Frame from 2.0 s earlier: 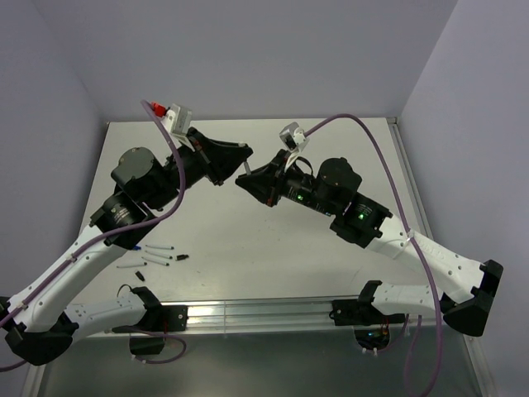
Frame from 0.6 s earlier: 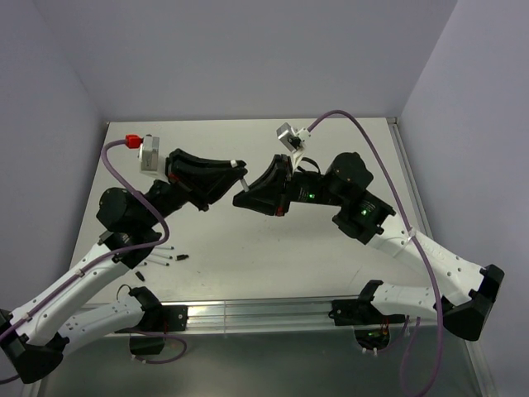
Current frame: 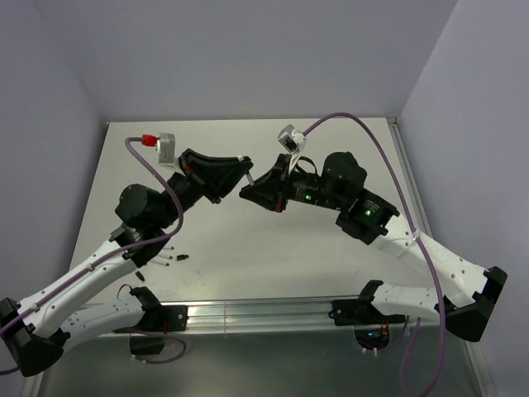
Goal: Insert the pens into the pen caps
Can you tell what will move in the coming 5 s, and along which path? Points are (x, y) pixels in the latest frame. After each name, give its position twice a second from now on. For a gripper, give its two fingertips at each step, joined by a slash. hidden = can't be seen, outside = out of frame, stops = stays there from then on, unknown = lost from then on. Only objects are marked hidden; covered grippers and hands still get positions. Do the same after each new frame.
black pen cap: (242, 162) (240, 164) (238, 166) (234, 170) (232, 174) (232, 173) (238, 162) (244, 149) hidden hidden (265, 154)
white pen with black end: (250, 179) (248, 180) (246, 182) (241, 187) (240, 190) (241, 188) (246, 177) (250, 164) (254, 156) (261, 153) (260, 160)
robot's left gripper: (252, 162)/(252, 164) (251, 164)/(253, 165) (249, 164)/(250, 165) (247, 171)/(248, 173) (245, 177)/(246, 179) (244, 175)/(244, 176) (246, 171)/(247, 172) (226, 163)/(239, 164) (179, 145)/(206, 136) (176, 150)/(202, 140) (173, 155)/(197, 143)
robot's right gripper: (240, 189)/(241, 188) (243, 190)/(244, 188) (236, 192)/(237, 191) (230, 200)/(230, 199) (230, 206)/(230, 205) (232, 200)/(233, 198) (238, 194)/(239, 192) (243, 170)/(245, 169) (248, 157)/(250, 157) (261, 158)/(263, 159) (264, 168)/(267, 168)

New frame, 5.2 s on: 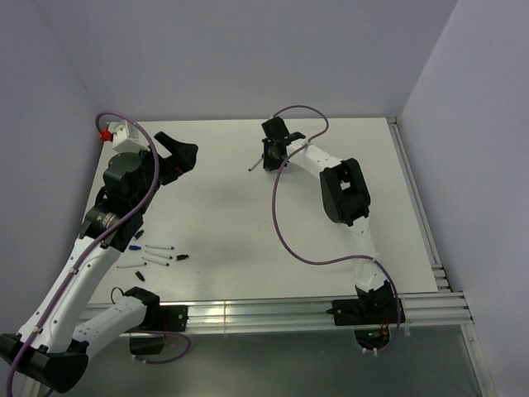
white pen with blue end: (160, 246) (160, 246) (160, 246) (160, 246) (160, 246) (160, 246) (160, 246) (159, 246) (160, 246) (161, 245) (179, 225)
robot's left gripper: (170, 158)/(194, 145) (159, 190)/(178, 173) (156, 223)/(167, 201) (152, 232)/(159, 214) (151, 241)/(157, 224) (149, 242)/(154, 228) (149, 244)/(153, 232) (150, 246)/(154, 234) (151, 247)/(154, 236) (152, 245)/(153, 242) (157, 213)/(157, 213)
robot's right gripper: (266, 169)/(270, 169) (272, 162)/(281, 163) (274, 187)/(281, 188) (269, 186)/(275, 187) (269, 187)/(273, 188) (269, 188)/(273, 189) (269, 189)/(273, 189) (269, 189)/(273, 189) (269, 189)/(273, 190) (269, 189)/(273, 190) (262, 191)/(266, 192)

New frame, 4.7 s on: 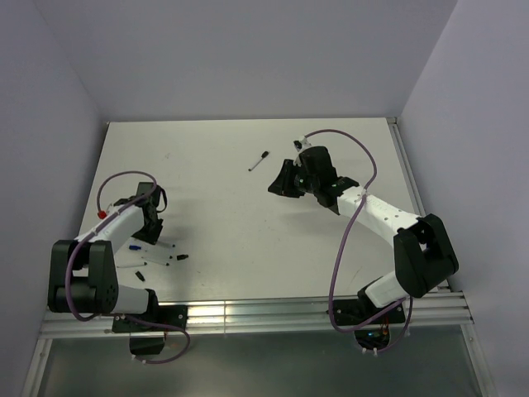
white pen with blue end: (160, 243) (196, 209) (231, 175) (235, 179) (240, 184) (244, 184) (248, 186) (247, 187) (248, 189) (249, 190) (252, 188)
robot's left gripper: (153, 240)/(153, 240) (186, 174)/(186, 174) (228, 164)/(228, 164) (233, 169)/(233, 169) (238, 174)/(238, 174) (243, 173)/(243, 173) (245, 176)/(245, 176) (243, 177)/(246, 176) (193, 185)/(199, 177) (139, 227)/(141, 216) (135, 237)/(137, 225)
robot's right gripper: (269, 189)/(273, 190) (250, 195)/(254, 196) (240, 199)/(244, 197) (241, 194)/(247, 192) (239, 191)/(244, 189) (238, 192)/(243, 191) (238, 193)/(241, 192) (240, 193)/(241, 193) (240, 193)/(240, 193) (243, 196)/(243, 196) (245, 194)/(246, 194)

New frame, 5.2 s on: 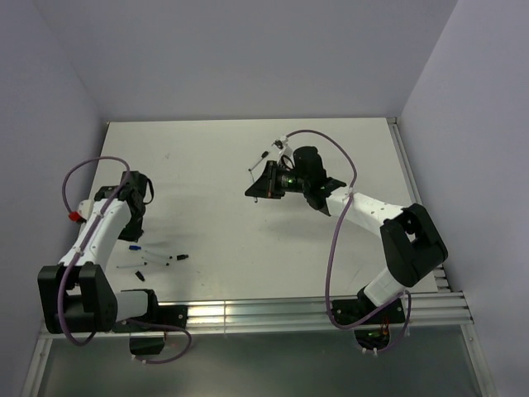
white pen with blue end: (254, 187) (255, 186) (257, 186) (258, 186) (259, 186) (260, 185) (260, 186) (254, 187) (246, 189) (239, 191) (231, 193)
blue pen cap: (135, 247) (135, 247) (135, 247) (135, 247) (135, 247) (134, 248) (135, 244) (164, 198) (193, 159) (204, 162) (215, 164)
robot's left gripper: (128, 240)/(130, 229) (125, 248)/(127, 240) (127, 248)/(129, 241) (128, 251)/(130, 243) (130, 251)/(132, 245) (131, 252)/(133, 246) (133, 247)/(133, 247) (138, 193)/(138, 193) (199, 149)/(199, 149) (216, 160)/(216, 160) (221, 163)/(221, 164)
robot's right gripper: (246, 193)/(247, 193) (248, 192)/(249, 192) (250, 192)/(251, 192) (251, 191)/(252, 191) (252, 191)/(252, 191) (253, 190)/(254, 190) (254, 191)/(254, 191) (252, 194)/(253, 194) (226, 203)/(227, 202) (217, 202)/(217, 201) (216, 202)/(216, 202)

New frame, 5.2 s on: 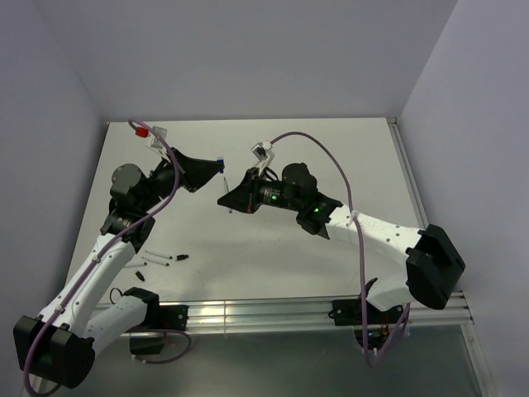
white pen with blue end: (227, 194) (228, 193) (228, 193) (228, 193) (229, 192) (232, 190) (232, 186) (232, 183) (236, 184) (243, 184) (247, 181)
blue pen cap: (221, 165) (221, 165) (224, 166) (226, 167) (228, 168) (229, 170) (229, 168) (228, 166) (231, 166) (237, 166) (241, 164)
robot's left gripper: (221, 163)/(221, 164) (222, 164)/(222, 164) (224, 165)/(224, 165) (227, 166)/(227, 166) (228, 167)/(228, 167) (230, 169)/(230, 169) (230, 168)/(230, 168) (229, 165)/(229, 165) (233, 166)/(234, 167) (239, 168)/(239, 168) (245, 168)/(245, 168)
robot's right gripper: (218, 201)/(219, 201) (219, 199)/(220, 199) (219, 199)/(220, 199) (220, 199)/(220, 198) (221, 199)/(221, 198) (223, 196)/(224, 195) (225, 193)/(226, 192) (224, 189)/(225, 188) (228, 191)/(229, 190) (235, 193)/(235, 192) (239, 193)/(238, 192)

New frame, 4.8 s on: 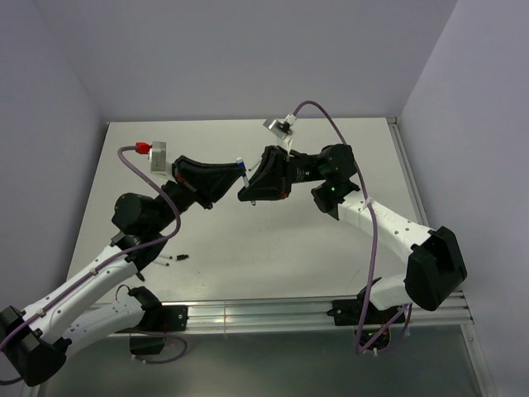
white pen with blue end: (247, 184) (247, 176) (254, 179) (239, 142) (237, 152) (240, 158) stops
blue pen cap: (241, 166) (241, 159) (249, 158) (238, 126) (239, 136) hidden hidden (244, 149) stops
robot's left gripper: (244, 168)/(244, 169) (243, 161)/(243, 161) (250, 159)/(250, 159) (237, 125)/(238, 125) (239, 139)/(239, 139) (241, 146)/(243, 146) (238, 150)/(245, 151) (216, 132)/(228, 130) (161, 183)/(166, 178) (143, 235)/(148, 226) (146, 249)/(150, 241)
robot's right gripper: (239, 194)/(238, 193) (238, 185)/(238, 184) (247, 169)/(253, 166) (281, 166)/(291, 164) (299, 180)/(311, 178) (299, 182)/(311, 181) (299, 183)/(310, 181) (299, 183)/(310, 182) (293, 191)/(303, 189) (285, 200)/(295, 198) (284, 201)/(294, 199)

